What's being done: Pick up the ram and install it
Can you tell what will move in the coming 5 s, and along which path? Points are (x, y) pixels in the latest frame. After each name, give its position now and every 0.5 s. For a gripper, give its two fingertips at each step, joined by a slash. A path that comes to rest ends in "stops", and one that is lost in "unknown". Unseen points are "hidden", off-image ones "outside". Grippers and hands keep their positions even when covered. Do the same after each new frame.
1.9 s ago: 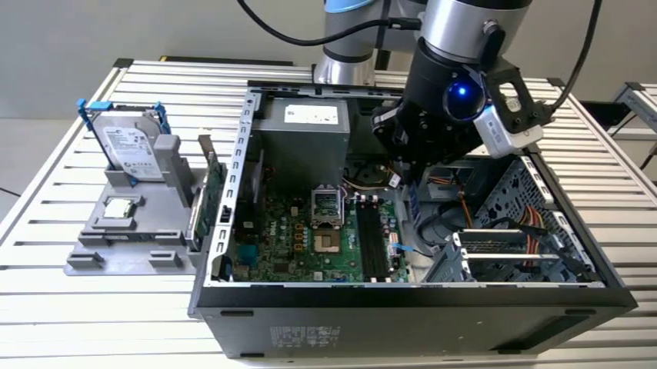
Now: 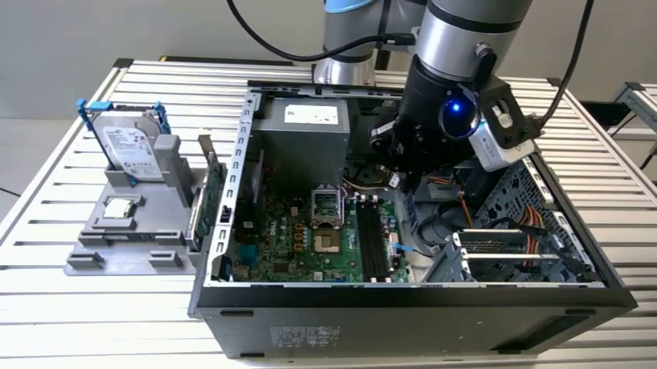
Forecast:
RAM stick: (410, 198) (407, 203) (404, 207) (403, 211) (402, 213) (400, 216) (399, 219) (398, 223) (396, 227) stops
gripper: (408, 188)/(408, 188) (406, 192)/(406, 192) (404, 196)/(404, 196) (403, 200)/(403, 200) (401, 204)/(401, 204) (400, 208)/(400, 208) (398, 211)/(398, 211) (397, 213)/(397, 213) (395, 218)/(395, 218) stops

